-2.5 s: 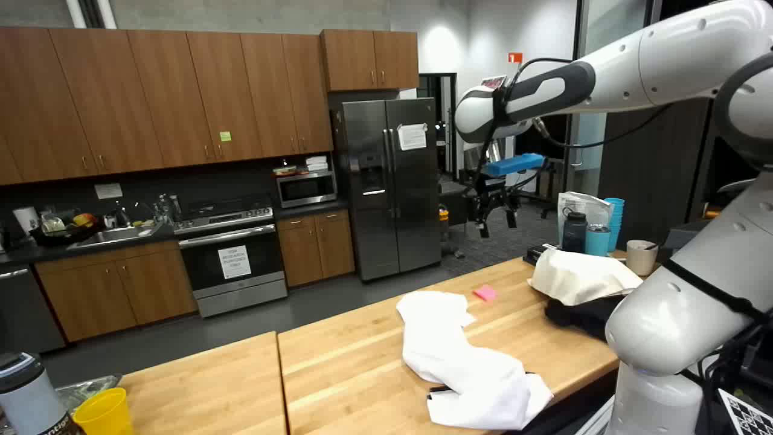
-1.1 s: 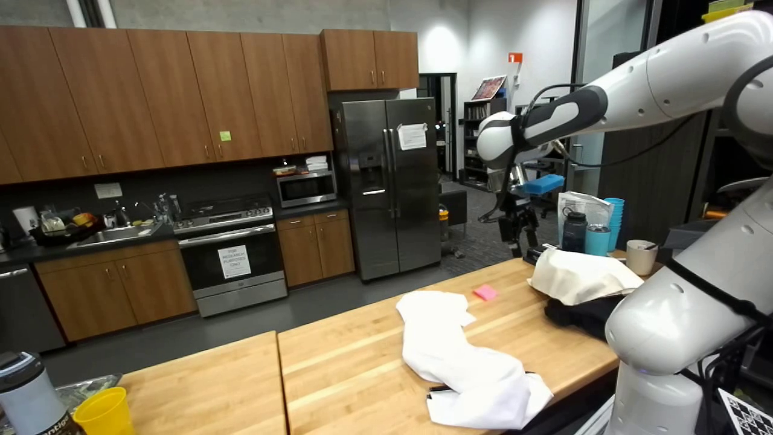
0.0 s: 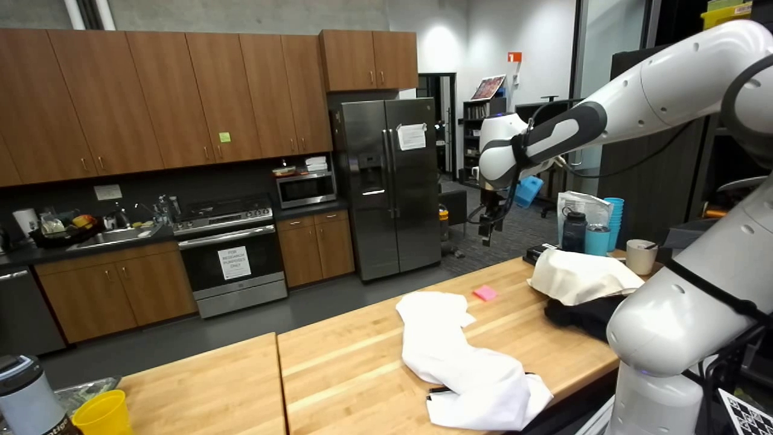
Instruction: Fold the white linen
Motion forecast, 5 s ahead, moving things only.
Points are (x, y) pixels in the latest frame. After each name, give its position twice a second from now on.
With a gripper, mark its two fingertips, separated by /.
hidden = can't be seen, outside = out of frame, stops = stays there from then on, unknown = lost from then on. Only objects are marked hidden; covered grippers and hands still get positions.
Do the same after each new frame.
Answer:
gripper: (498, 231)/(487, 245) (475, 246)/(461, 261) (434, 259)/(423, 275) (438, 262)/(428, 277) (445, 273)/(427, 285) (447, 255)/(428, 270) (451, 255)/(432, 270) (451, 255)/(432, 270) (451, 255)/(432, 270) (451, 255)/(432, 270) (447, 261)/(426, 276)

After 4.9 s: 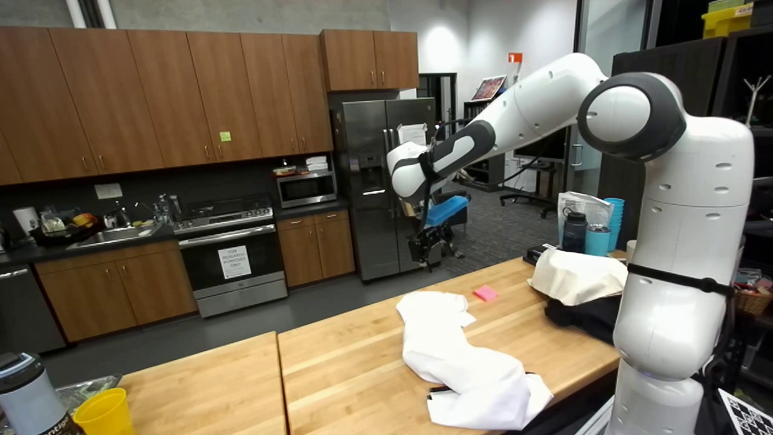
gripper: (450, 257)/(431, 272) (434, 280)/(408, 292) (419, 277)/(399, 292) (415, 271)/(393, 283) (435, 250)/(415, 264) (434, 250)/(415, 264) (428, 257)/(408, 272) (410, 272)/(387, 289) (423, 288)/(399, 307) (448, 295)/(425, 317) (448, 295)/(425, 318)

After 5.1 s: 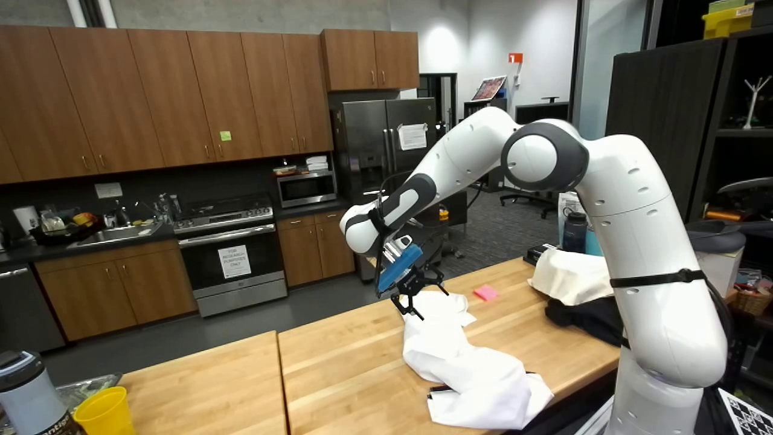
gripper: (448, 295)/(425, 318) (448, 295)/(425, 318) (443, 294)/(421, 316) (410, 288)/(387, 309) (380, 328)/(350, 344) (379, 346)/(349, 363) (381, 346)/(358, 368) (413, 342)/(407, 367) (453, 341)/(447, 364) (460, 356)/(452, 375) (443, 379)/(440, 383)

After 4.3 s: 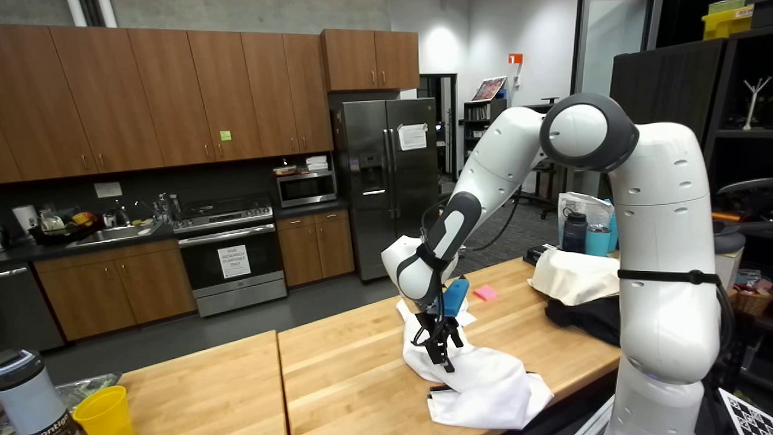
white linen cloth with black trim: (466, 365) (462, 371) (457, 376) (432, 376) (401, 363) (365, 323) (341, 303) (325, 300) (344, 290) (400, 287) (441, 296)
gripper: (460, 347)/(451, 370) (454, 368)/(447, 380) (430, 384)/(430, 384) (398, 366)/(398, 366) (359, 301)/(359, 301) (345, 239)/(345, 239) (328, 203)/(328, 203) (308, 194)/(308, 194) (339, 186)/(339, 186) (414, 181)/(414, 181) (464, 204)/(464, 204)

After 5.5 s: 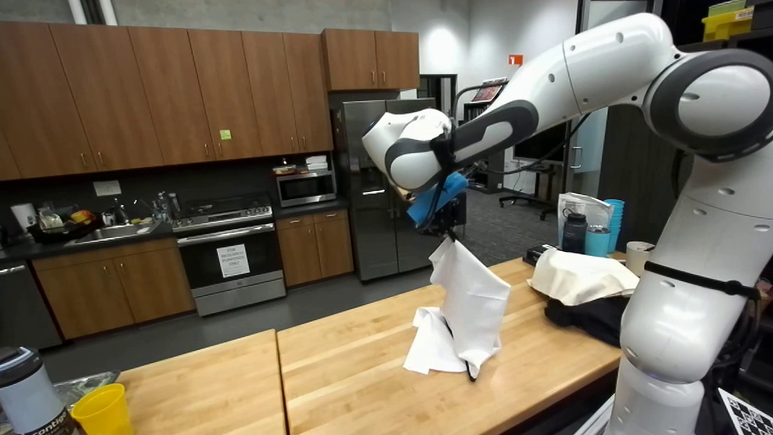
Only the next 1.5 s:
white linen cloth with black trim: (463, 311) (441, 338) (436, 347) (436, 348)
gripper: (456, 240)/(455, 240) (392, 298)/(392, 299) (391, 326)/(388, 329) (393, 326)/(386, 332)

